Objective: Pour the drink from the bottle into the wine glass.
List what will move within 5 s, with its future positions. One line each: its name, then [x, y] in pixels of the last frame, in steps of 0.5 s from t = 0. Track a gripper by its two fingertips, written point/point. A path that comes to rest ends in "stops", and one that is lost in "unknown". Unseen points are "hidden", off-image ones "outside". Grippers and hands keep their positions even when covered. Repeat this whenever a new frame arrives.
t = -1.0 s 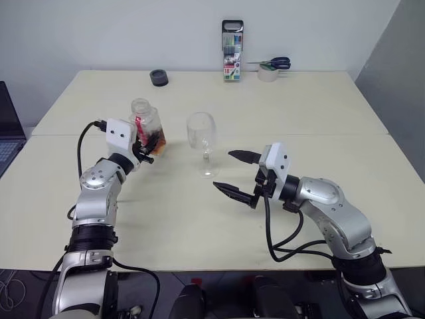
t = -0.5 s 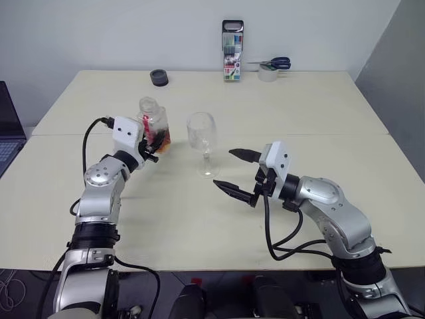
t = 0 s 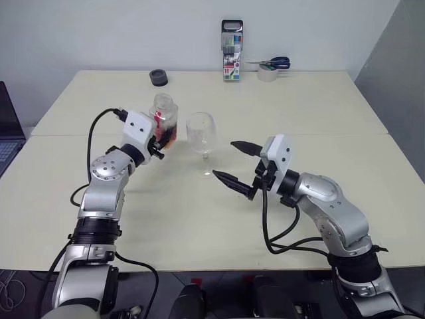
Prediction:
clear plastic bottle with red label: [163, 122] [163, 100] [168, 99] [169, 90] [169, 87] [167, 86] [167, 83] [167, 81] [167, 82] [144, 91] [137, 115]
left gripper: [150, 117]/[174, 127] [158, 92]/[173, 109] [170, 88]/[170, 112] [170, 78]/[165, 103] [171, 74]/[166, 100] [171, 74]/[165, 98] [169, 71]/[164, 96] [169, 68]/[165, 93] [169, 69]/[165, 94] [135, 86]/[156, 98] [126, 115]/[151, 120]
right gripper: [230, 143]/[212, 171] [228, 131]/[208, 157] [227, 127]/[206, 152] [234, 130]/[215, 154] [247, 132]/[228, 156] [244, 133]/[225, 157] [241, 134]/[223, 158] [241, 135]/[222, 158] [242, 136]/[222, 159] [234, 134]/[215, 161] [227, 139]/[211, 168]

